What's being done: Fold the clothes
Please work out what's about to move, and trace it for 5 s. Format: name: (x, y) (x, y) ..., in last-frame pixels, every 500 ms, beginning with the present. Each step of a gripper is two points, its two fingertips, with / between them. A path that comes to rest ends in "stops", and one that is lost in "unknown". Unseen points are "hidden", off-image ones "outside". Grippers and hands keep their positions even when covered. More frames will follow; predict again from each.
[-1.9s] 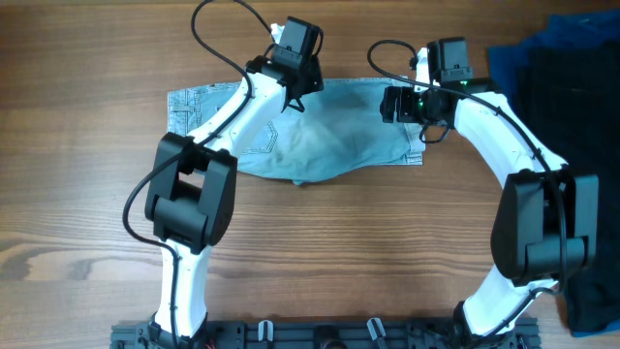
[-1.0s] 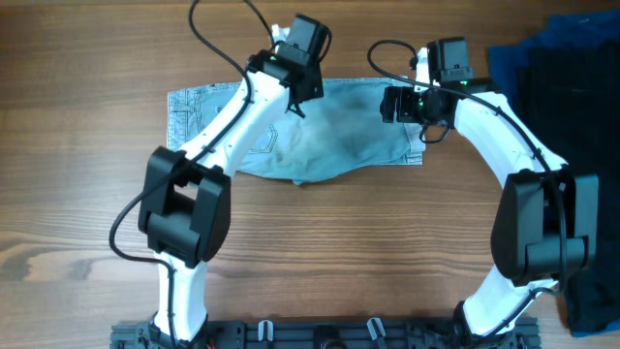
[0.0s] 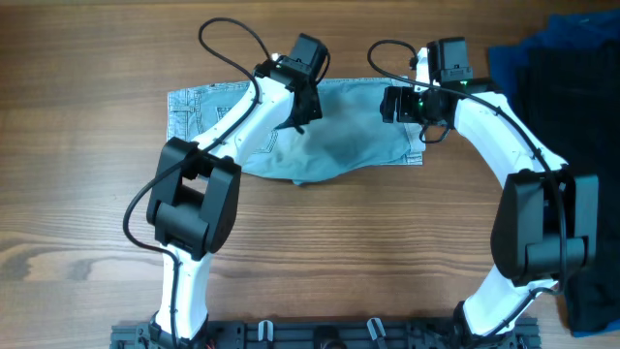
robot's left gripper: (298, 114)/(298, 114) (303, 131)/(303, 131) (299, 121)/(299, 121) (308, 155)/(308, 155) (304, 175)/(304, 175) (309, 145)/(309, 145) (304, 163)/(304, 163) (307, 126)/(307, 126) (301, 139)/(301, 139) (290, 104)/(290, 104) (250, 66)/(250, 66)

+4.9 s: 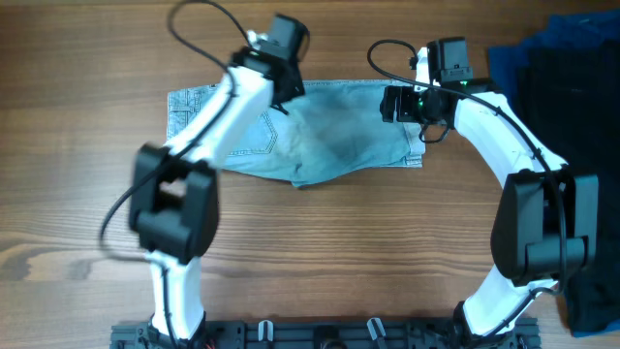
light blue denim shorts: (296, 129) (296, 129) (296, 129) (296, 129) (324, 127) (364, 121) (359, 118) (355, 118) stops
robot's left gripper: (276, 85)/(276, 85) (167, 89)/(171, 86) (167, 107)/(176, 100) (168, 107)/(176, 102) (218, 93)/(219, 93) (303, 76)/(303, 76) (320, 98)/(320, 98) (358, 111)/(358, 111) (368, 126)/(368, 126) (364, 120)/(364, 120) (362, 106)/(362, 106)
robot's right gripper: (383, 108)/(424, 110) (377, 85)/(417, 87) (415, 127)/(438, 130) (396, 123)/(398, 123) (458, 108)/(459, 108) (459, 103)/(460, 103) (421, 73)/(421, 73) (412, 82)/(413, 82) stops

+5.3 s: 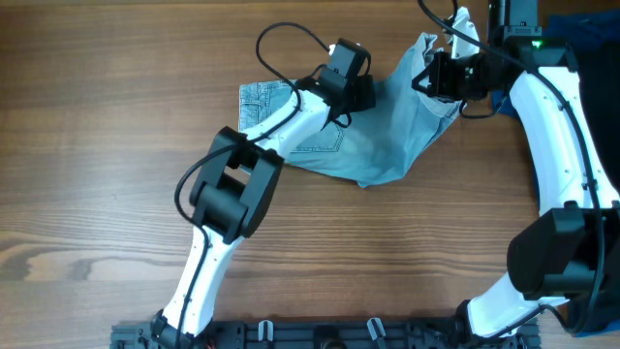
light blue denim shorts: (354, 118) (349, 111) (325, 120) (306, 126) stops
robot's left gripper: (369, 92)/(369, 92) (288, 38)/(288, 38) (185, 67)/(185, 67) (186, 77)/(186, 77) (186, 77)/(186, 77) (186, 77)/(186, 77) (197, 68)/(201, 66) (179, 74)/(183, 71) stops
robot's right gripper: (415, 84)/(416, 84) (404, 64)/(405, 64) (315, 102)/(316, 102) (277, 108)/(278, 108) (271, 109)/(272, 109) (256, 108)/(276, 103) (339, 82)/(340, 82) (288, 105)/(288, 104) (278, 129)/(279, 129) (326, 106)/(326, 106) (285, 164)/(285, 164)

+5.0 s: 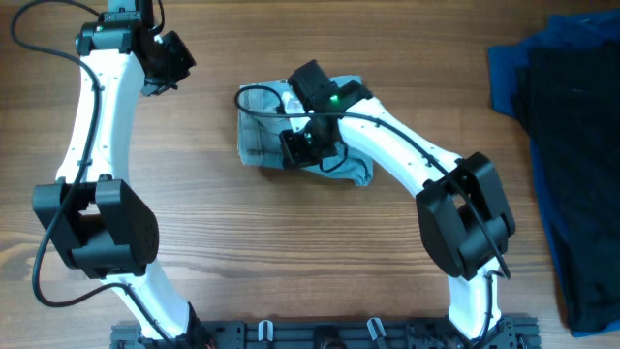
robot's left gripper: (179, 74)/(183, 71) (179, 76)/(184, 73) (179, 77)/(184, 74) (179, 77)/(184, 74) (179, 77)/(184, 74) (176, 78)/(183, 74) (175, 80)/(183, 74) (175, 81)/(183, 75) (189, 85)/(199, 78) (199, 85)/(209, 78) (198, 86)/(210, 78)
robot's right gripper: (285, 164)/(285, 164) (315, 103)/(324, 102) (301, 107)/(312, 99) (302, 112)/(304, 110) (268, 150)/(269, 150) (283, 152)/(291, 149) (346, 171)/(346, 171) (351, 179)/(351, 179) (365, 164)/(366, 164) (356, 138)/(356, 138) (346, 93)/(351, 92)

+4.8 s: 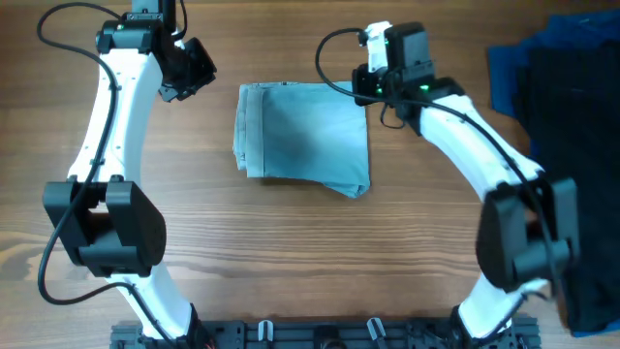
light blue denim shorts: (303, 135) (303, 135) (303, 135) (304, 132) (306, 117) (257, 85) (179, 57) (146, 70) (130, 76) stops
robot's left gripper: (198, 85)/(210, 78) (196, 86)/(213, 76) (223, 123)/(261, 111) (245, 135)/(273, 130) (256, 131)/(258, 131) (240, 66)/(241, 65) (107, 79)/(108, 77) (111, 114)/(111, 112) (110, 110)/(110, 108) (113, 141)/(122, 100) (60, 72)/(60, 72)
robot's right gripper: (354, 77)/(356, 76) (348, 82)/(359, 80) (464, 75)/(505, 82) (465, 100)/(507, 111) (455, 124)/(491, 133) (453, 108)/(497, 119) (455, 94)/(498, 106) stops

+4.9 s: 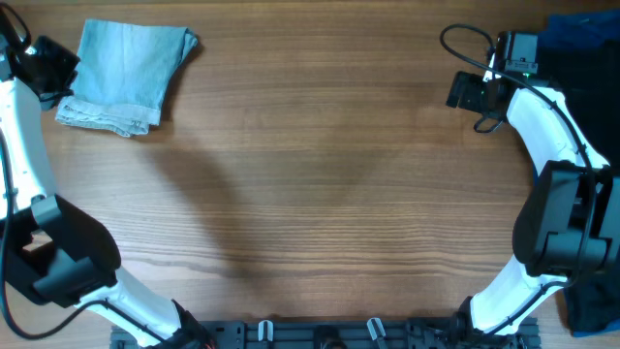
robot's left gripper: (69, 71)/(69, 71) (68, 93)/(68, 93) (85, 116)/(85, 116) (107, 114)/(107, 114) (118, 66)/(118, 66) (162, 75)/(162, 75) (173, 85)/(173, 85) (187, 15)/(196, 7) (184, 35)/(215, 8) stops
robot's right gripper: (455, 94)/(498, 106) (455, 94)/(498, 106) (455, 94)/(498, 106) (455, 94)/(498, 106) (455, 94)/(498, 106) (455, 94)/(498, 106) (455, 94)/(498, 106) (455, 94)/(498, 106) (455, 94)/(498, 106) (466, 76)/(512, 89) (584, 121)/outside

